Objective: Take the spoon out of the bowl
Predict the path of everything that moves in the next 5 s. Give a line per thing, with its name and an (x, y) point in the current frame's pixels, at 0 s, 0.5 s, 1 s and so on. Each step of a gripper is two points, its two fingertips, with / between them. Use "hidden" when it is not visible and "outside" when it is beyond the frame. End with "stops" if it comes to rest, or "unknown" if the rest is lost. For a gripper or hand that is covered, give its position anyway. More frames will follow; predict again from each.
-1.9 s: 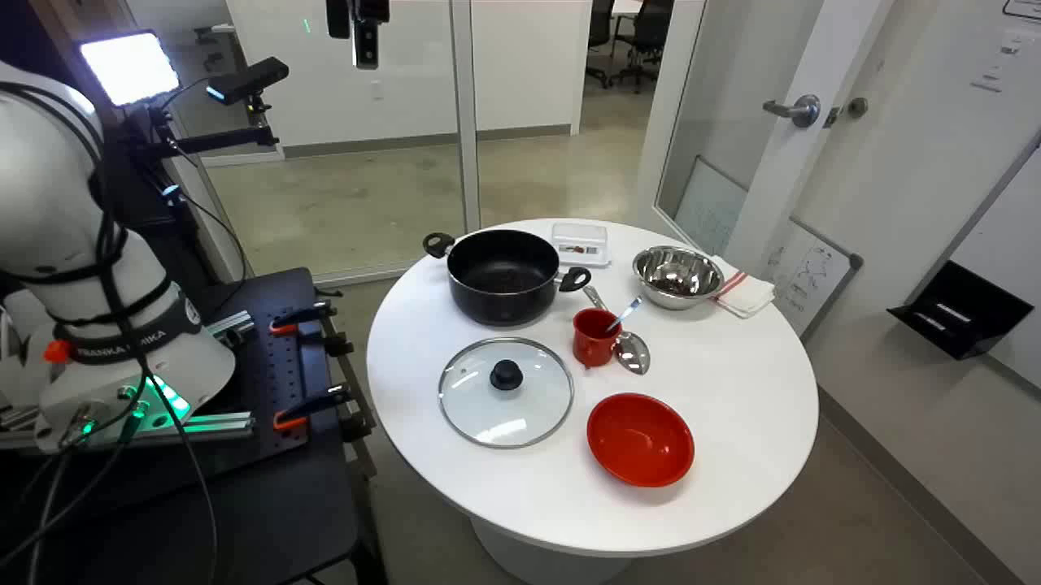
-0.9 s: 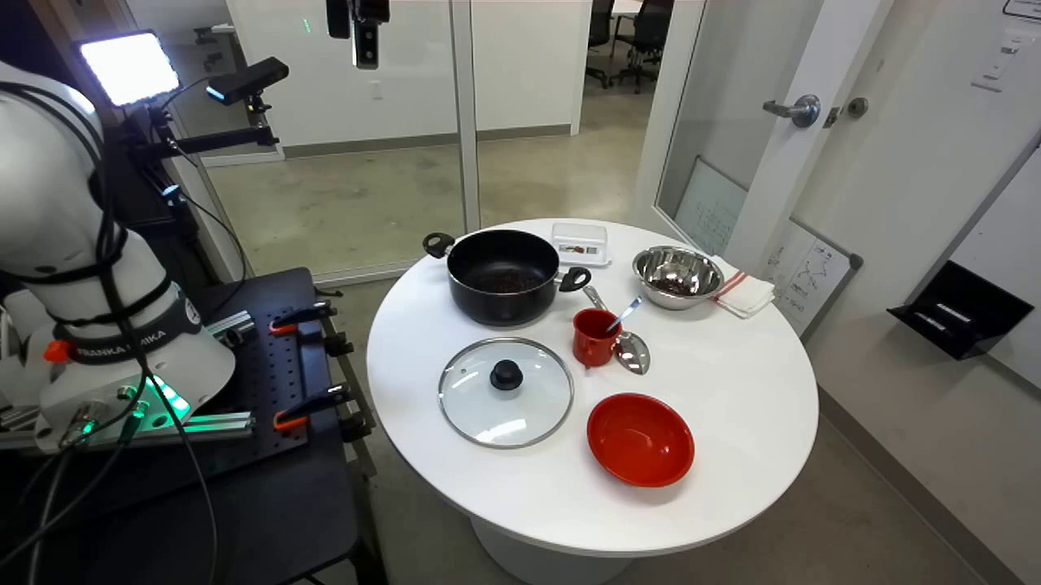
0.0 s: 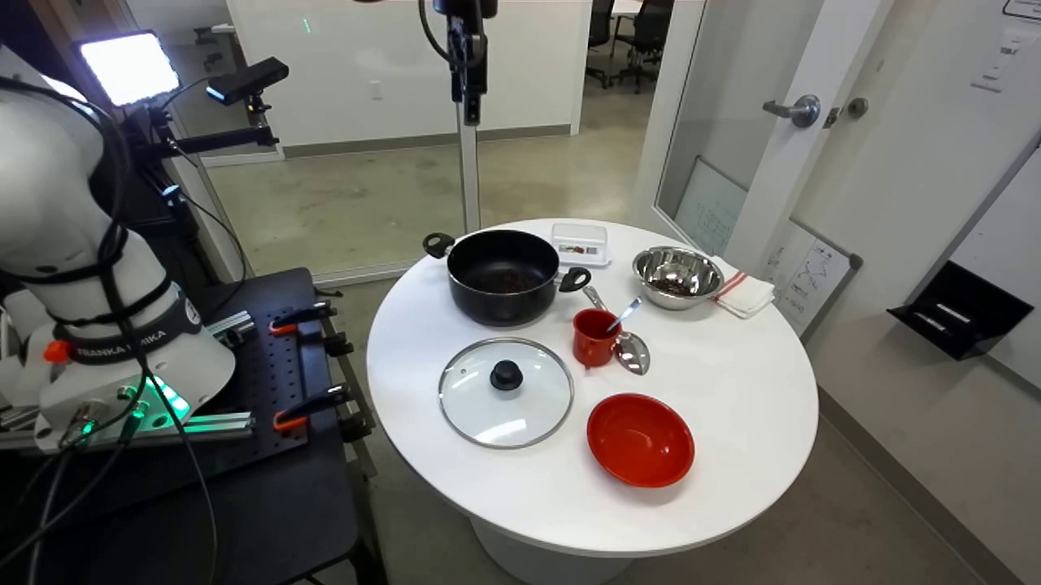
gripper: (474, 125)/(462, 104) (522, 186)/(520, 165) (550, 213)/(559, 195) (553, 233)/(576, 217) (553, 231)/(576, 215) (561, 222)/(594, 206) (604, 241)/(642, 222) (623, 255)/(671, 246) (601, 262)/(649, 267) (604, 277)/(651, 283) (595, 271)/(639, 277)

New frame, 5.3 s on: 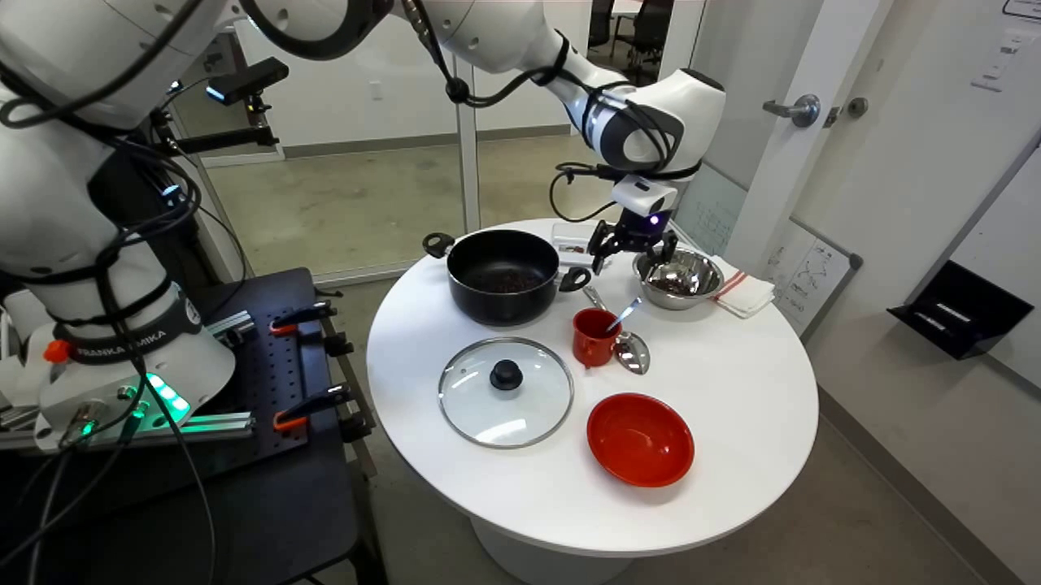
gripper: (598, 275)/(642, 280) (604, 283)/(647, 287) (614, 289)/(657, 292) (617, 301)/(661, 305) (620, 305)/(664, 309) (619, 310)/(662, 314) (617, 312)/(659, 316) (616, 308)/(659, 313) (608, 307)/(650, 314) (601, 304)/(641, 313) (597, 304)/(634, 314)

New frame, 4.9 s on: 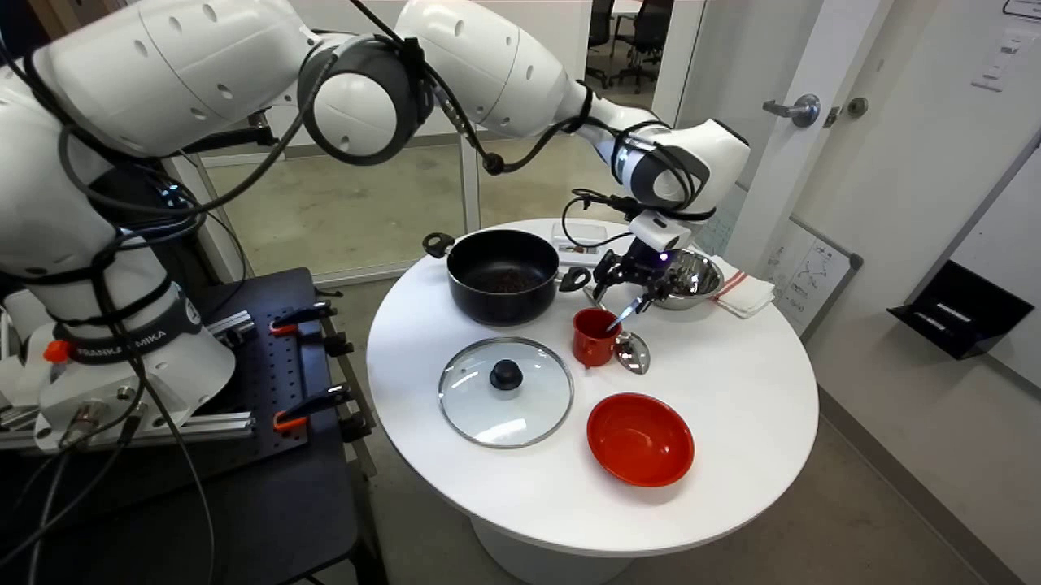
small metal spoon: (612, 327) (606, 325) (604, 325) (607, 319) (616, 297) (635, 282) (662, 286) (671, 298) (668, 315) (637, 328) (610, 338)
gripper: (597, 303)/(635, 313) (605, 308)/(625, 314) (613, 309)/(616, 310) (614, 307)/(617, 308) (624, 275)/(626, 275) (643, 251)/(645, 251) (679, 237)/(682, 237) (689, 267)/(692, 268) (687, 290)/(690, 290) (648, 299)/(650, 300) (626, 313)/(628, 315)

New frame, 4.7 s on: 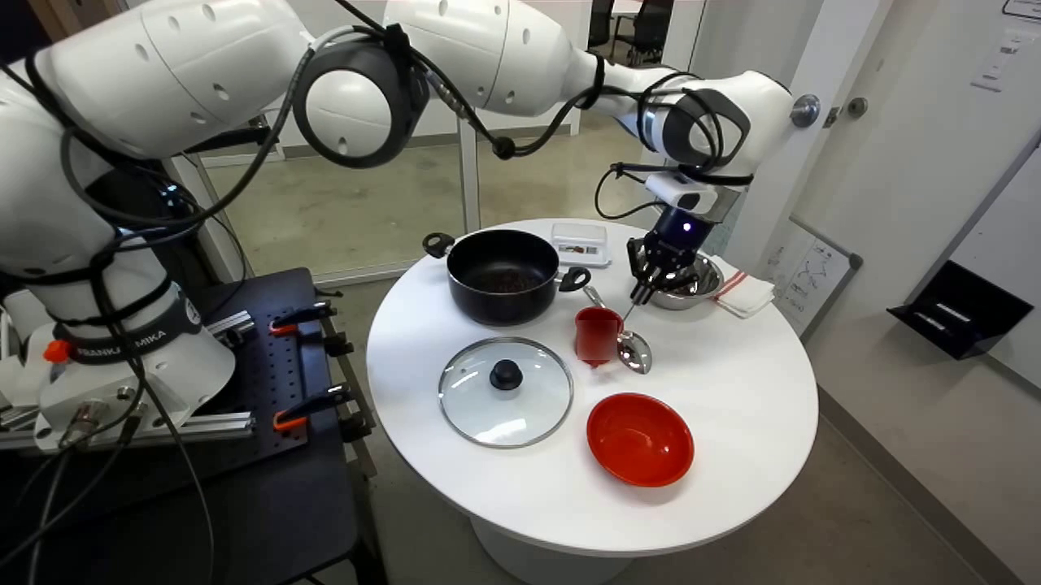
small metal spoon: (620, 330) (603, 345) (589, 357) (584, 365) (579, 373) (579, 382) (585, 387) (589, 388) (586, 389) (593, 396) (600, 401)
gripper: (636, 304)/(638, 305) (621, 320)/(624, 321) (610, 331)/(613, 333) (602, 339)/(605, 340) (600, 347)/(602, 348) (600, 356)/(602, 357) (607, 360)/(610, 361) (609, 359)/(611, 361) (606, 360)/(611, 363) (590, 361)/(614, 375) (612, 336)/(638, 348)

